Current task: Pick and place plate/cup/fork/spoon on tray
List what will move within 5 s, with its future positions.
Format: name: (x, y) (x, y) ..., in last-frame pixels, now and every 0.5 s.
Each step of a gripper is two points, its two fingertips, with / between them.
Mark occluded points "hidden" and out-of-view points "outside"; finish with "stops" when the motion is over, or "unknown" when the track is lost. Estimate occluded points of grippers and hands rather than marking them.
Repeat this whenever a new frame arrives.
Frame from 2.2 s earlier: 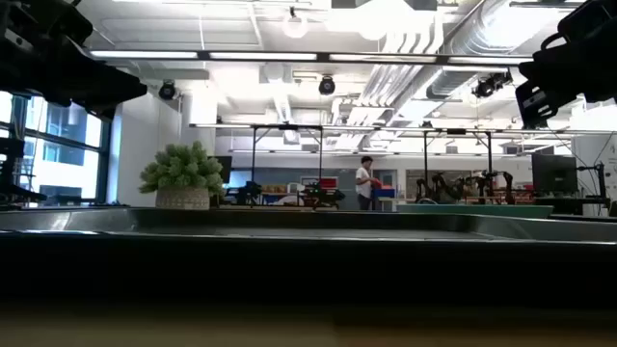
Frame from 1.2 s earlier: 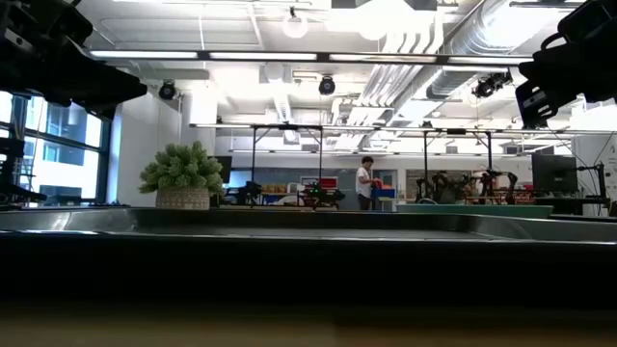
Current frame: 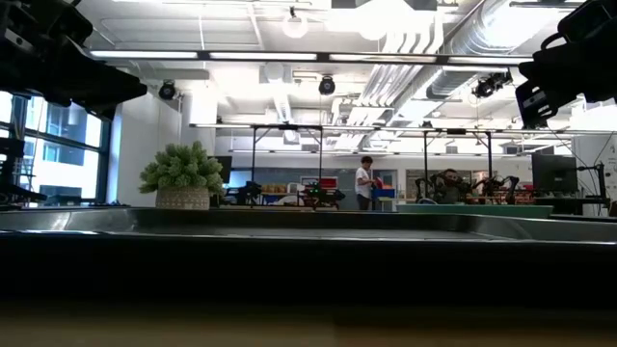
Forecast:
robot's left gripper: (148, 88)/(142, 84) (148, 88)/(142, 84) (148, 88)/(142, 84) (147, 88)/(142, 84) (148, 88)/(142, 84) (148, 86)/(143, 80) (156, 61)/(153, 53) (157, 45)/(155, 36) stops
robot's right gripper: (535, 59)/(523, 68) (535, 59)/(523, 68) (535, 59)/(523, 68) (535, 59)/(523, 68) (535, 59)/(523, 68) (502, 46)/(496, 56) outside/(499, 3) outside outside outside (492, 13)/(497, 22)

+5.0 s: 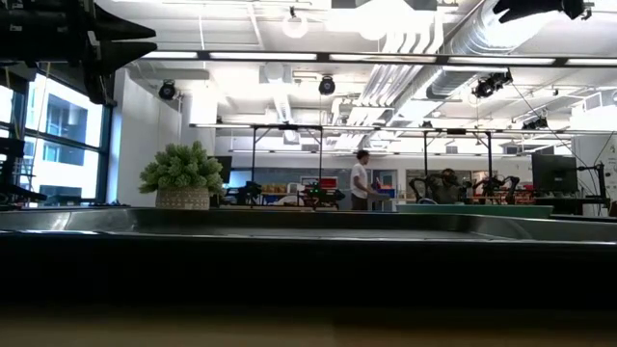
teal plate: (474, 211) (474, 211) (474, 211) (474, 211) (474, 211) (474, 211) (474, 211) (480, 209) (453, 185) (415, 131) (368, 84)
robot's left gripper: (156, 43)/(155, 34) (156, 43)/(155, 34) (156, 46)/(155, 37) (156, 46)/(155, 37) (157, 47)/(156, 38) (157, 48)/(156, 39) (157, 49)/(156, 40) (157, 48)/(156, 40) (158, 57)/(158, 49) (158, 58)/(158, 49) (159, 71)/(159, 63)
robot's right gripper: (492, 13)/(497, 22) (486, 72)/(495, 78) (441, 115)/(451, 120) (435, 156)/(444, 159) (434, 194)/(442, 194) (433, 215)/(440, 212) (437, 214)/(438, 214) (445, 210)/(445, 210) (415, 169)/(415, 169) (374, 102)/(374, 102) (346, 42)/(346, 42)

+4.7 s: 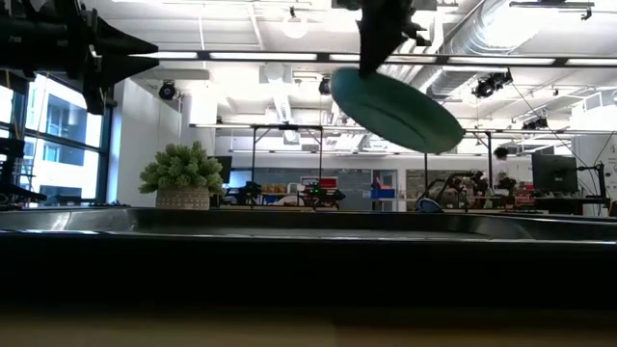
teal plate: (397, 110) (348, 67) (308, 83) (291, 123) (284, 150) (290, 163) (289, 185) (288, 208) stops
robot's left gripper: (158, 59)/(158, 50) (159, 74)/(159, 65) (159, 74)/(159, 64) (159, 74)/(159, 64) (159, 74)/(159, 64) (159, 74)/(159, 64) (159, 73)/(159, 63) (159, 73)/(159, 63) (155, 21)/(153, 10) outside outside
robot's right gripper: (363, 78)/(363, 78) (343, 24)/(343, 24) (347, 42)/(347, 42) (358, 104)/(358, 104) (368, 115)/(368, 115) (377, 156)/(377, 156) (380, 178)/(377, 179) (389, 176)/(374, 179) (306, 107)/(302, 111) (270, 56)/(273, 59) (293, 20)/(297, 23)

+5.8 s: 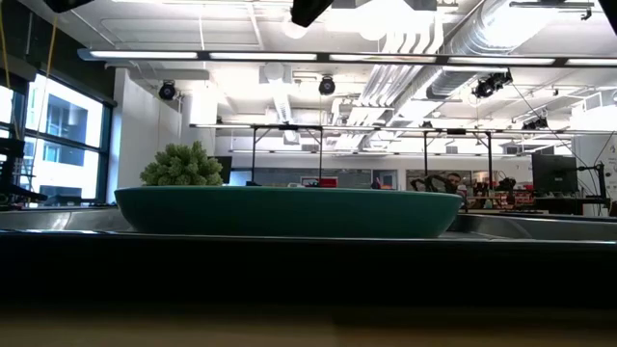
pink faceted cup: hidden hidden hidden hidden hidden hidden hidden hidden hidden (66, 66) (116, 90)
robot's left gripper: outside outside outside outside outside outside outside outside outside (95, 35)/(95, 35) (148, 68)/(148, 68)
robot's right gripper: (299, 25)/(304, 27) (302, 28)/(307, 30) (303, 28)/(307, 30) (303, 28)/(307, 30) (303, 28)/(307, 30) (303, 29)/(308, 31) (303, 29)/(308, 31) (304, 29)/(308, 31) (304, 29)/(308, 31) (300, 9)/(306, 12) (308, 3)/(313, 6)

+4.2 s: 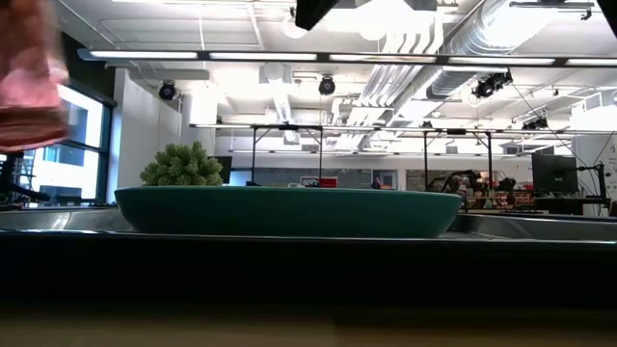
pink faceted cup: (17, 66) (98, 66) (128, 106) (152, 143) (150, 148) (155, 149) stops
robot's left gripper: (29, 11)/(29, 11) (114, 51)/(114, 51) (156, 83)/(156, 83) (163, 111)/(163, 111) (165, 117)/(165, 116) (169, 117)/(167, 115) (174, 116)/(170, 112) (189, 82)/(186, 77) (189, 44)/(187, 38) (167, 10)/(166, 1) (161, 10)/(160, 1)
robot's right gripper: (303, 27)/(307, 29) (304, 2)/(310, 5) (309, 6)/(315, 9) (311, 8)/(316, 10) (311, 8)/(317, 11) (312, 8)/(317, 11) (312, 8)/(317, 11) (312, 8)/(317, 11) (341, 19)/(347, 22) outside/(358, 0) (424, 73)/(431, 73)

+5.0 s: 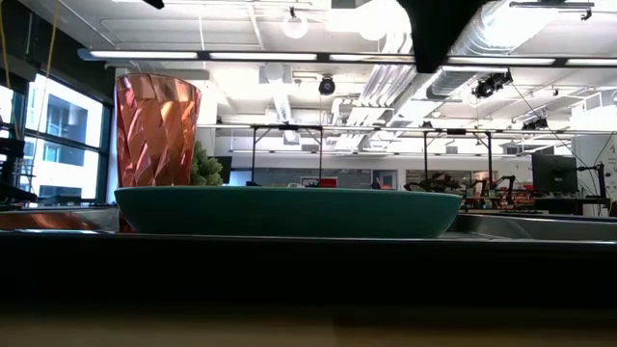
grey fork: hidden hidden hidden hidden hidden hidden hidden hidden (558, 153) (506, 96) (480, 88)
robot's left gripper: (161, 10)/(160, 1) (162, 12)/(162, 4) (163, 12)/(163, 3) (163, 13)/(164, 5) (170, 8)/outside stops
robot's right gripper: (424, 73)/(431, 73) (509, 84)/(519, 87) (591, 130)/(615, 132) outside outside outside outside outside (574, 159)/(579, 161) (462, 85)/(465, 87) (464, 110)/(468, 111)

